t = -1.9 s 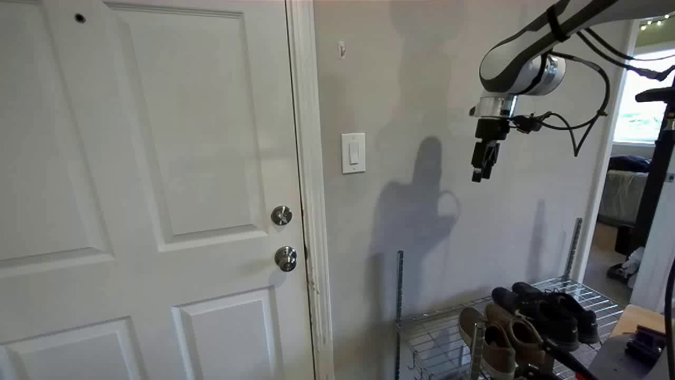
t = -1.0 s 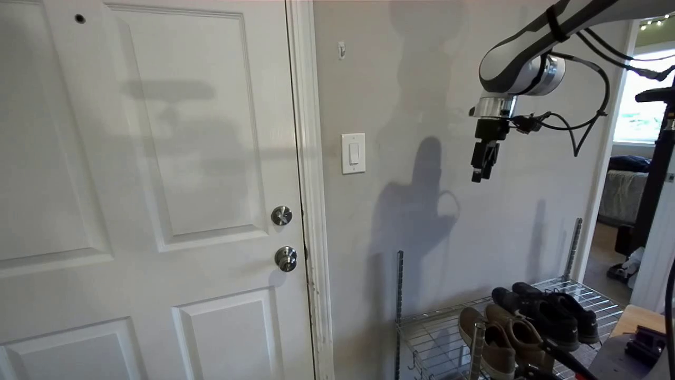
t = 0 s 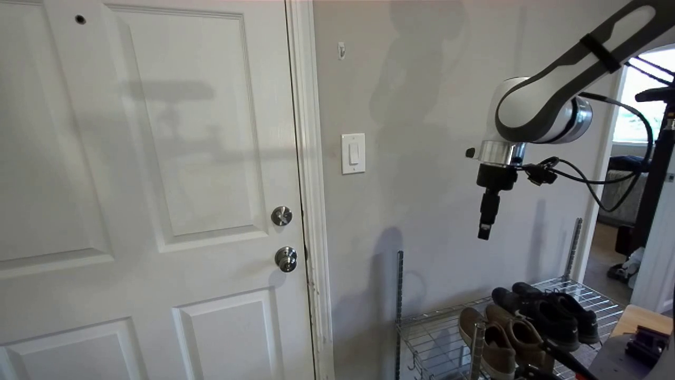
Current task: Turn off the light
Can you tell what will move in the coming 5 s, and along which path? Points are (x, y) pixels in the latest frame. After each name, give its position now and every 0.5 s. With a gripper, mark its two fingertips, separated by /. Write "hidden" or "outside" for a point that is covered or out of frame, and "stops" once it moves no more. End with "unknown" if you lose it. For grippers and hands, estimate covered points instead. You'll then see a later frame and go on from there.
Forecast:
gripper: (485, 228)/(483, 238) (469, 219)/(466, 230) (427, 221)/(422, 236) (408, 207)/(396, 220) (394, 195)/(378, 205) (390, 182)/(372, 191) (376, 158)/(356, 162) (385, 150)/(365, 153) (385, 158)/(364, 163) (376, 154)/(355, 159) (369, 162)/(347, 169)

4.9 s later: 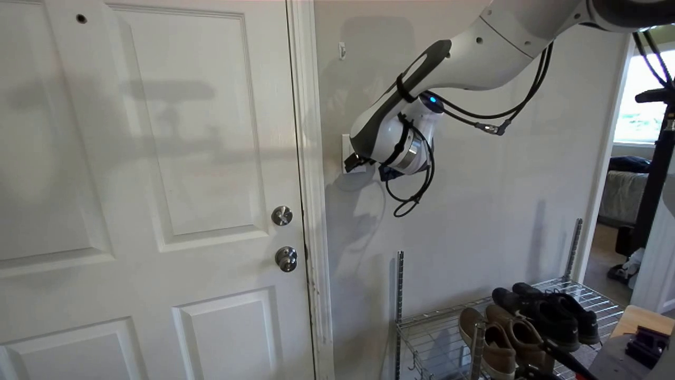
gripper: (369, 162)/(348, 169) (372, 155)/(348, 161) (373, 155)/(349, 160) (373, 155)/(349, 160) (373, 155)/(349, 160) (375, 151)/(350, 155) (380, 161)/(354, 164) (379, 162)/(353, 166) (382, 157)/(357, 161) (384, 155)/(358, 159) (373, 158)/(349, 163)

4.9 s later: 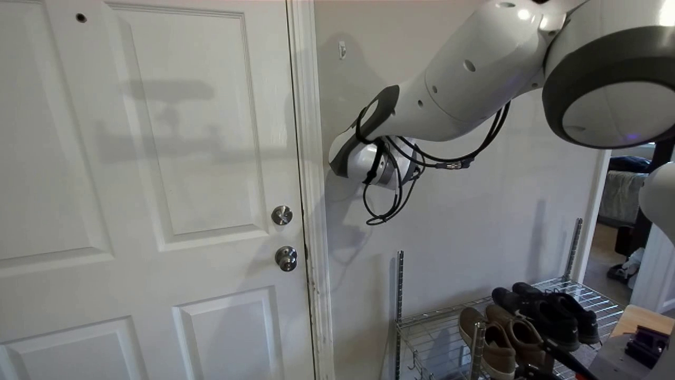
gripper: (375, 157)/(350, 162) (371, 160)/(347, 165) (372, 165)/(346, 169) (383, 170)/(356, 173) (384, 158)/(357, 161) (381, 157)/(354, 159) (382, 156)/(356, 158) (377, 157)/(352, 160) (377, 157)/(352, 160) (376, 163)/(351, 166) (378, 167)/(351, 169)

